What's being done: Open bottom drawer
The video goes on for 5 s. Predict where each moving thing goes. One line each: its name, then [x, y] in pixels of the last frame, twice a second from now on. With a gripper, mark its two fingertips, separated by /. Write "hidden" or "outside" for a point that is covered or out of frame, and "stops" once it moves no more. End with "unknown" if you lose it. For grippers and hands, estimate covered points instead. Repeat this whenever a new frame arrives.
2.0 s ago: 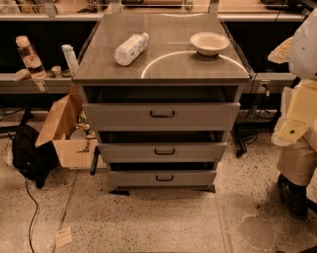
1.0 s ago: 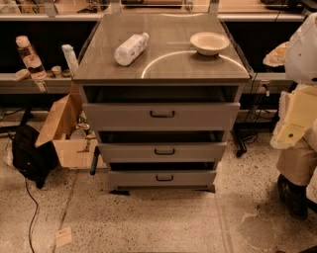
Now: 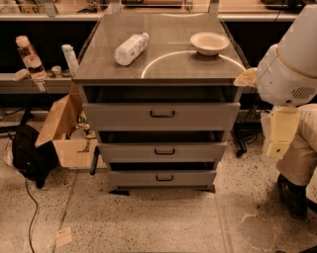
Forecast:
white gripper with yellow fingers: [270, 158]/[234, 83] [263, 163]/[226, 91] [255, 171]/[218, 101] [254, 172]/[219, 102] [250, 176]/[220, 104] [245, 178]/[219, 108] [239, 179]/[216, 113] [233, 182]/[215, 118] [226, 182]/[212, 121] [222, 182]/[210, 123] [220, 183]/[211, 124]

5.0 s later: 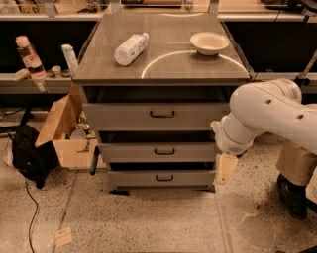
white gripper with yellow fingers: [220, 183]/[211, 124] [216, 188]/[214, 129] [213, 191]/[213, 135] [214, 194]/[206, 141] [214, 196]/[203, 145] [213, 199]/[204, 147] [212, 203]/[206, 153] [209, 207]/[205, 160] [206, 208]/[203, 163] [204, 201]/[200, 160] [203, 200]/[200, 159]

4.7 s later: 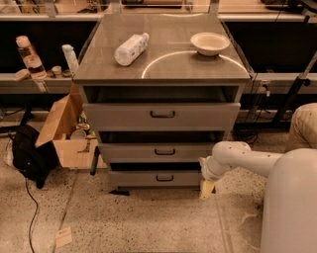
white gripper with yellow fingers: [203, 199]/[200, 159] [203, 200]/[200, 159] [203, 202]/[199, 160] [202, 203]/[197, 162] [200, 204]/[196, 164] [199, 204]/[195, 167] [197, 205]/[193, 168] [195, 205]/[192, 168] [193, 202]/[189, 166] stops

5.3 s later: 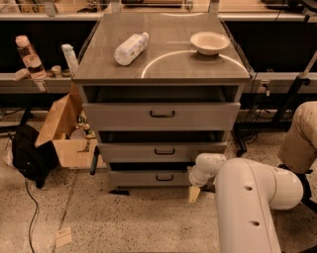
grey drawer with black handle: [162, 175] [162, 175] [162, 175] [162, 175] [162, 176] [162, 178] [162, 181] [162, 184] [162, 185] stops
white gripper with yellow fingers: [191, 202]/[188, 168] [189, 200]/[187, 168] [187, 200]/[187, 168] [187, 201]/[186, 169] [186, 197]/[186, 170] [186, 192]/[185, 173] [186, 189]/[185, 179] [187, 195]/[185, 184] [188, 198]/[186, 187] [189, 201]/[186, 190] [190, 203]/[187, 192]

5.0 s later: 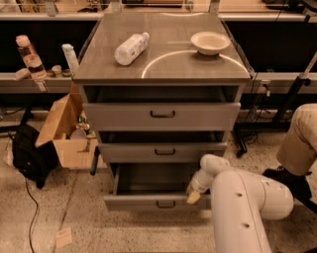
white gripper with yellow fingers: [190, 203]/[187, 192] [190, 202]/[187, 191] [190, 201]/[188, 187] [190, 200]/[188, 182] [190, 202]/[189, 177] [190, 204]/[189, 172] [190, 205]/[189, 170] [189, 203]/[188, 169] [189, 200]/[187, 172] [188, 193]/[186, 180] [187, 189]/[185, 184]

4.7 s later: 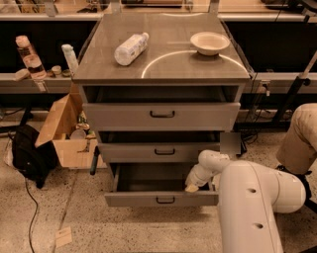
grey drawer with black handle: [162, 185] [162, 185] [162, 185] [162, 186] [162, 187] [163, 190] [163, 191] [163, 193] [164, 195] stops
white gripper with yellow fingers: [188, 191]/[186, 183] [187, 189]/[185, 184] [187, 189]/[185, 185] [187, 190]/[185, 186] [187, 192]/[185, 188] [188, 195]/[186, 192] [192, 200]/[189, 197] [195, 205]/[193, 201] [196, 208]/[194, 203] [195, 210]/[194, 205] [194, 212]/[194, 207]

